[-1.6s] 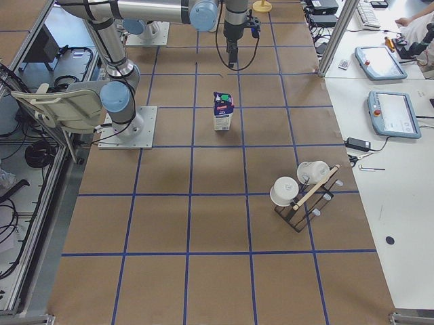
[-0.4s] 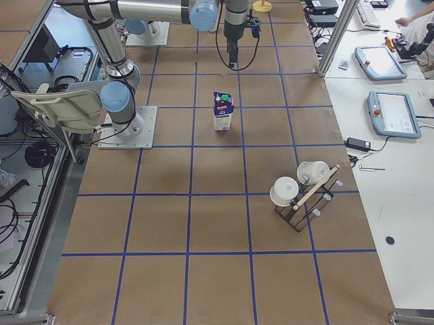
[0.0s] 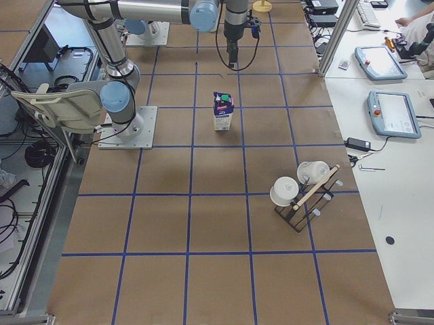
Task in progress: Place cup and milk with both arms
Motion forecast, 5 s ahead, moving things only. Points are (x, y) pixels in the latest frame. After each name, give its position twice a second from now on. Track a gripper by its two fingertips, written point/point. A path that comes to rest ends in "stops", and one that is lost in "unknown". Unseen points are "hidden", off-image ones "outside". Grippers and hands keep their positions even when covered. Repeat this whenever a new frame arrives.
robot's left gripper: outside outside outside outside outside outside outside outside/(221, 6) (212, 11)/(213, 19) (212, 16)/(212, 23) (211, 20)/(211, 21)
robot's right gripper: (229, 53)/(231, 67) (229, 54)/(231, 68) (229, 54)/(231, 68) (229, 54)/(231, 68) (227, 53)/(229, 67) (225, 52)/(226, 66) (226, 56)/(227, 70) (230, 67)/(233, 80) (230, 79)/(232, 92) (227, 90)/(230, 104) (225, 95)/(228, 109)

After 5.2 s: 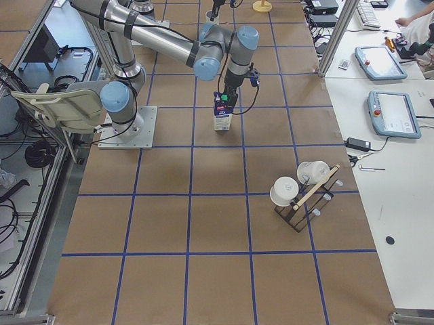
blue and white milk carton: (223, 111) (223, 111) (223, 111) (224, 108) (229, 104) (232, 99) (230, 94) (227, 87) (222, 81) (216, 75) (214, 72)
white cup: (212, 20) hidden hidden hidden hidden (208, 65) stops
robot's left gripper: (212, 20)/(212, 20) (214, 21)/(214, 21) (220, 25)/(220, 25) (220, 38)/(220, 39) (211, 54)/(211, 55) (208, 62)/(208, 62) (209, 58)/(209, 63) (219, 29)/(219, 38) (225, 3)/(225, 10) outside outside
robot's right gripper: (225, 95)/(228, 109) (226, 97)/(227, 106) (225, 99)/(226, 104) (227, 95)/(228, 100) (234, 88)/(235, 94) (235, 86)/(235, 92) (234, 82)/(234, 88) (230, 73)/(229, 78) (221, 63)/(221, 67) (216, 59)/(216, 63) (218, 59)/(217, 64)

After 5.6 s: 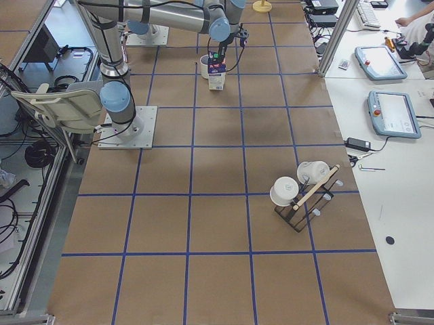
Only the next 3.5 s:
robot's right gripper: (219, 59)/(218, 63) (218, 57)/(217, 62) (217, 56)/(216, 64) (224, 52)/(224, 62) (234, 50)/(233, 63) (235, 53)/(234, 64) (229, 49)/(229, 61) (226, 46)/(227, 59)

